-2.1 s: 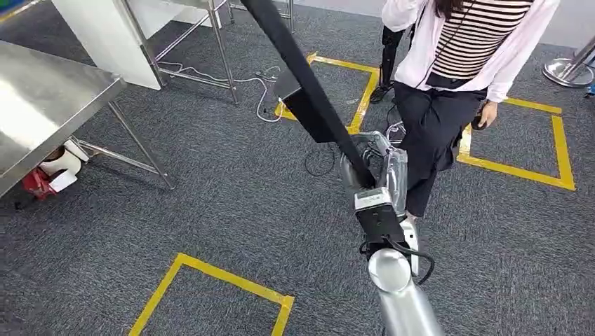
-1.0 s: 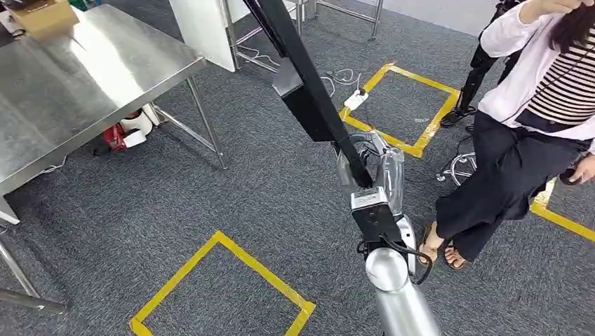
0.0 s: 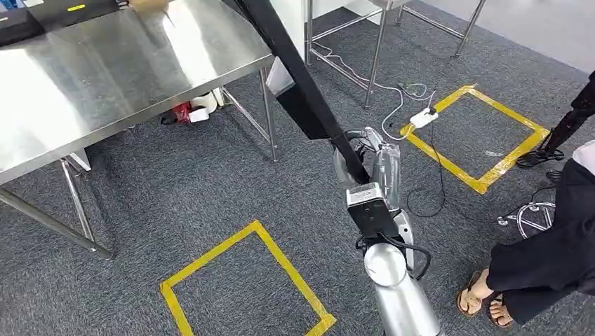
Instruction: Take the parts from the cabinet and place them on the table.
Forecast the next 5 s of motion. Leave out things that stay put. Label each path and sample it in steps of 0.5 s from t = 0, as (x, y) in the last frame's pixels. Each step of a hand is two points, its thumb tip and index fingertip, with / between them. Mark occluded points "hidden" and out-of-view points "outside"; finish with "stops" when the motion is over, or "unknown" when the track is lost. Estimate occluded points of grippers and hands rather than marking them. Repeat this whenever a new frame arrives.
black plastic license plate holder: (299, 79) (284, 82) (271, 80) (267, 80) (269, 77) (269, 66) (273, 59) (270, 62) (268, 67) (268, 71) (269, 74)
silver five-fingered robot hand: (339, 146)/(345, 136) (337, 144)/(339, 134) (338, 144)/(340, 132) (341, 143)/(342, 132) (345, 141)/(346, 129) (351, 130)/(352, 117) (356, 123)/(356, 109) (353, 123)/(354, 109) (351, 126)/(352, 112) (350, 128)/(350, 115) (350, 131)/(350, 119)

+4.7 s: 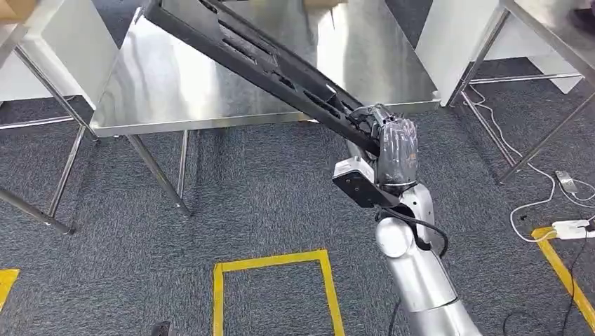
black plastic license plate holder: (268, 72) (270, 74) (271, 75) (272, 74) (286, 65) (335, 90) (380, 132) (379, 149) (330, 146) (295, 154) (293, 161)
silver five-fingered robot hand: (350, 129)/(350, 116) (351, 133)/(350, 122) (352, 133)/(351, 121) (353, 132)/(352, 118) (361, 128)/(360, 114) (381, 139)/(381, 120) (397, 167)/(404, 147) (383, 177)/(396, 156) (333, 169)/(346, 144) (295, 181)/(306, 144) (284, 188)/(298, 146)

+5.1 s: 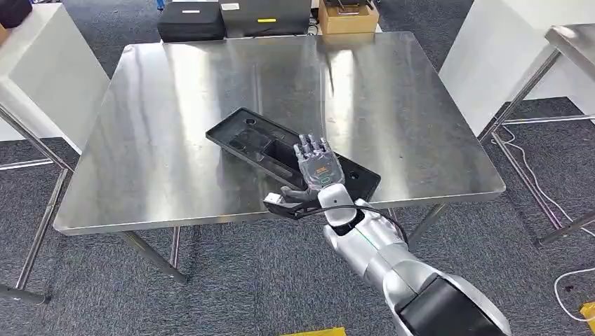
black plastic license plate holder: (293, 162) (293, 162) (293, 162) (294, 163) (295, 159) (298, 147) (301, 134) (306, 118) (314, 99) (316, 84) (312, 72)
silver five-fingered robot hand: (282, 189)/(297, 147) (283, 177)/(302, 129) (303, 173)/(327, 117) (354, 207)/(373, 152) (387, 229)/(404, 176) (394, 231)/(409, 181) (400, 234)/(415, 187) (379, 247)/(391, 207) (342, 266)/(350, 232) outside outside

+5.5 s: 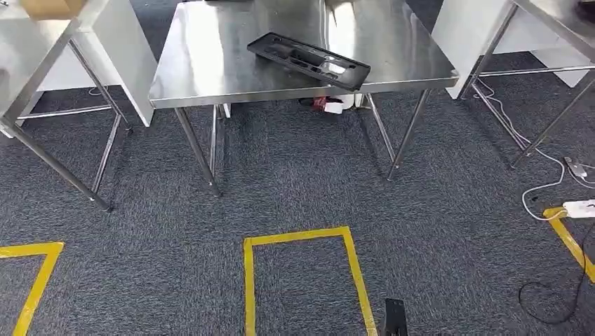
black plastic license plate holder: (309, 60) (317, 54) (319, 53) (271, 52) (212, 52) (160, 63) (99, 76) (43, 98) (0, 121) hidden hidden
human hand on the left: outside outside outside outside outside (525, 170)/(540, 179) (471, 143)/(484, 149) (423, 121)/(434, 126) (372, 108)/(382, 112) (328, 101)/(337, 105) (284, 95)/(293, 97)
human hand on the right: outside outside outside outside outside outside outside (557, 174)/(545, 165) (494, 144)/(485, 138) (444, 123)/(435, 118) (393, 103)/(385, 98)

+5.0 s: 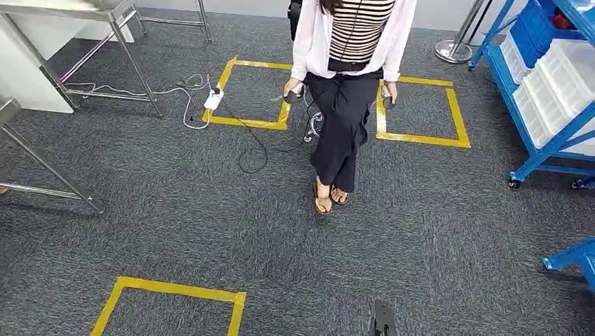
human hand on the left: (284, 95)/(293, 97) (233, 97)/(242, 99) (183, 106)/(193, 108) (135, 120)/(146, 122) (75, 145)/(86, 146) (28, 171)/(36, 177) outside (0, 198)/(4, 203) (0, 199)/(4, 204) outside outside
human hand on the right: (393, 103)/(385, 98) (340, 92)/(332, 89) (290, 88)/(281, 87) (245, 89)/(235, 89) (192, 97)/(180, 97) (145, 111)/(133, 113) (113, 121)/(100, 123) (116, 118)/(103, 121) (114, 119)/(101, 121) (109, 120)/(96, 123) (104, 122)/(91, 125)

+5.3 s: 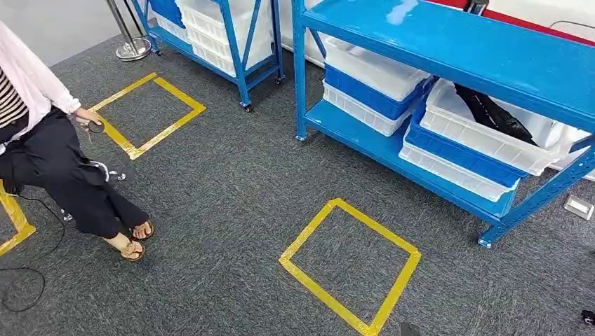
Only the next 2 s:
human hand on the right: (101, 123)/(87, 126) (93, 130)/(79, 133) (85, 136)/(71, 140) (82, 144)/(67, 148) (73, 156)/(58, 161)

